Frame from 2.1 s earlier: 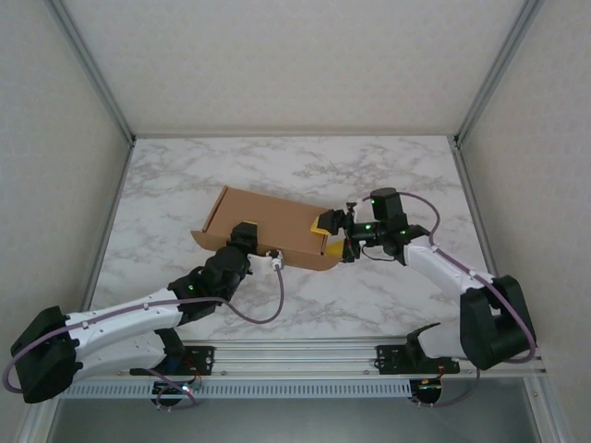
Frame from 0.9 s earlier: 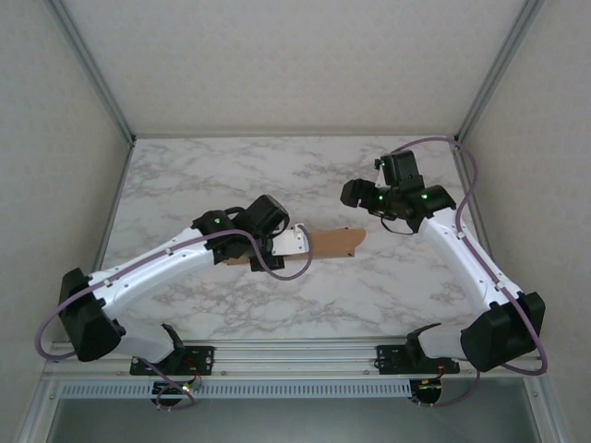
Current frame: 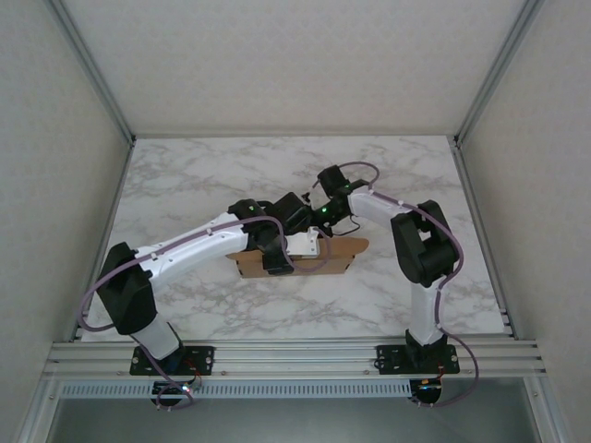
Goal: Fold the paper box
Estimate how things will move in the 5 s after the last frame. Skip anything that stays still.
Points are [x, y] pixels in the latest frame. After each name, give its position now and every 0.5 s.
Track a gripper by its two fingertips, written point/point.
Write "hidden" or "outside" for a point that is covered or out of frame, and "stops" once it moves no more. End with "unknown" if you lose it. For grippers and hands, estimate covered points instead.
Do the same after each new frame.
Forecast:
robot's left gripper: [284, 247]/[286, 266] [283, 235]/[287, 265] [280, 220]/[286, 256] [278, 208]/[286, 246] [257, 180]/[284, 212] [206, 172]/[244, 173] [199, 194]/[233, 185] [195, 199]/[229, 188] [194, 203]/[227, 191] [202, 206]/[233, 192] [236, 214]/[256, 197]
robot's right gripper: [290, 235]/[297, 239] [288, 245]/[297, 250] [290, 236]/[303, 241] [294, 231]/[312, 235] [296, 209]/[315, 208] [287, 223]/[307, 217] [290, 235]/[310, 219] [287, 248]/[304, 226] [292, 261]/[306, 235] [294, 253]/[299, 239] [294, 250]/[299, 237]

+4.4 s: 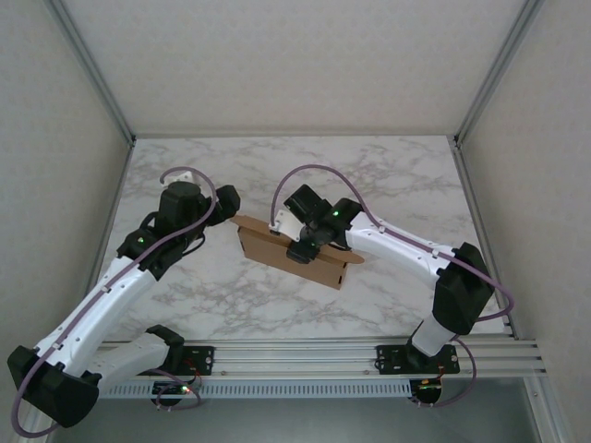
robot's left gripper: [198, 205]/[229, 191] [228, 209]/[252, 192] [240, 216]/[259, 199] [244, 200]/[262, 185] [258, 216]/[275, 202] stops
robot's right gripper: [294, 253]/[300, 239] [294, 251]/[299, 237] [295, 249]/[301, 236] [293, 247]/[297, 235] [293, 246]/[299, 232] [293, 237]/[310, 212] [335, 216]/[352, 211] [348, 243]/[361, 250] [338, 239]/[350, 247] [336, 239]/[347, 248] [339, 239]/[346, 243]

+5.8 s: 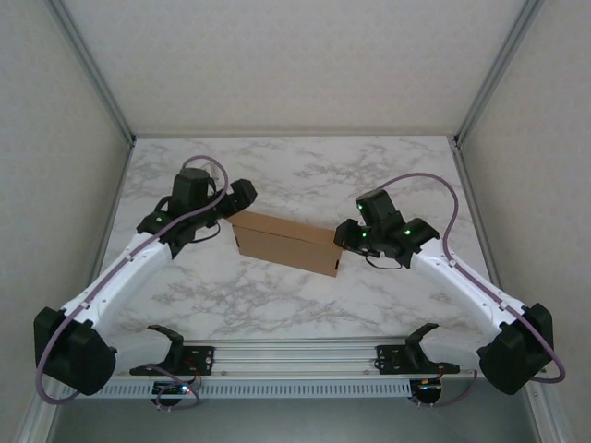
robot's left gripper: [226, 204]/[250, 189] [235, 217]/[254, 202] [224, 226]/[244, 209] [206, 217]/[232, 203] [202, 207]/[225, 211] [196, 204]/[221, 213] [196, 208]/[218, 230] [201, 211]/[220, 235] [196, 221]/[210, 240] [203, 219]/[216, 237] [211, 219]/[219, 232]
robot's right gripper: [338, 239]/[346, 241] [337, 237]/[345, 240] [330, 231]/[339, 233] [326, 222]/[346, 219] [342, 230]/[351, 220] [339, 234]/[346, 224] [341, 227]/[350, 215] [347, 236]/[357, 223] [351, 239]/[358, 227] stops

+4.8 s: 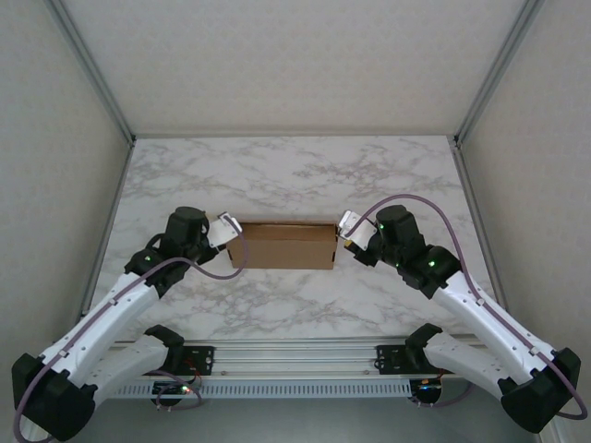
brown cardboard box: [282, 245] [282, 245] [282, 245] [283, 245] [285, 246] [288, 238] [291, 233] [292, 229] [291, 227] stops
robot's left gripper: [208, 219]/[218, 235] [214, 222]/[219, 230] [217, 223]/[221, 230] [219, 225]/[223, 231] [222, 230]/[222, 231] [227, 230]/[228, 231] [233, 227]/[233, 227] [236, 217]/[237, 217] [236, 212]/[236, 212] [235, 206]/[236, 206] [237, 201]/[237, 201]
robot's right gripper: [348, 238]/[354, 228] [346, 238]/[352, 228] [340, 229]/[346, 218] [345, 227]/[348, 222] [344, 226]/[344, 225] [344, 226]/[344, 226] [343, 216]/[343, 216] [342, 204]/[342, 204] stops

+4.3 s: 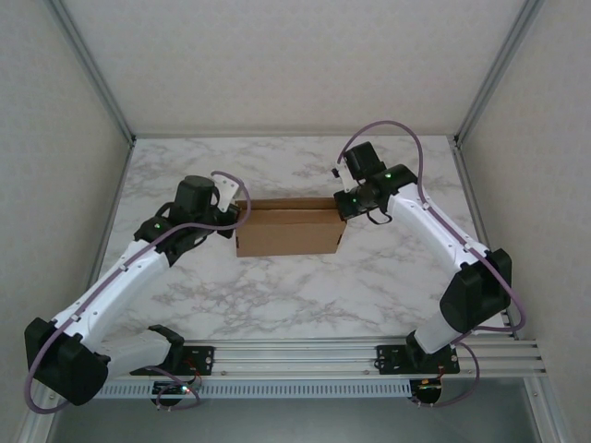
brown cardboard box: [290, 226] [289, 225] [288, 225] [287, 225] [288, 229] [288, 233] [289, 233] [289, 235] [290, 238] [292, 242] [295, 245]
robot's left gripper: [236, 207]/[236, 207] [236, 202]/[236, 202] [237, 198]/[238, 198] [237, 201]/[237, 201] [236, 205]/[236, 205] [232, 217]/[232, 217] [235, 216]/[235, 216] [232, 220]/[232, 220] [233, 221]/[233, 221] [237, 228]/[237, 228] [240, 232]/[240, 232]
robot's right gripper: [344, 208]/[344, 208] [343, 209]/[343, 209] [344, 209]/[344, 209] [344, 210]/[344, 210] [344, 210]/[344, 210] [342, 211]/[342, 211] [343, 213]/[343, 213] [343, 213]/[343, 213] [343, 216]/[343, 216] [347, 222]/[347, 222] [349, 226]/[350, 226]

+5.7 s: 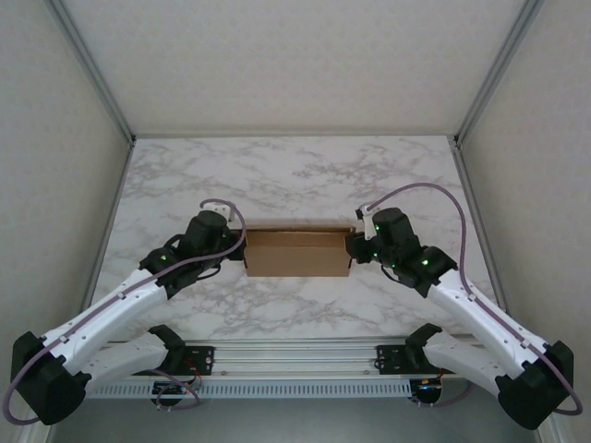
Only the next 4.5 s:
robot's left gripper: [242, 235]/[242, 235] [243, 236]/[243, 236] [242, 236]/[242, 236] [248, 236]/[249, 236] [249, 237]/[249, 237] [249, 238]/[249, 238] [248, 238]/[249, 238] [240, 236]/[252, 237] [237, 220]/[248, 219] [251, 217]/[256, 217]
robot's right gripper: [348, 239]/[355, 237] [343, 245]/[354, 239] [343, 231]/[351, 228] [350, 252]/[365, 250] [367, 238]/[370, 237] [357, 223]/[357, 223] [353, 234]/[353, 234] [353, 240]/[353, 240] stops

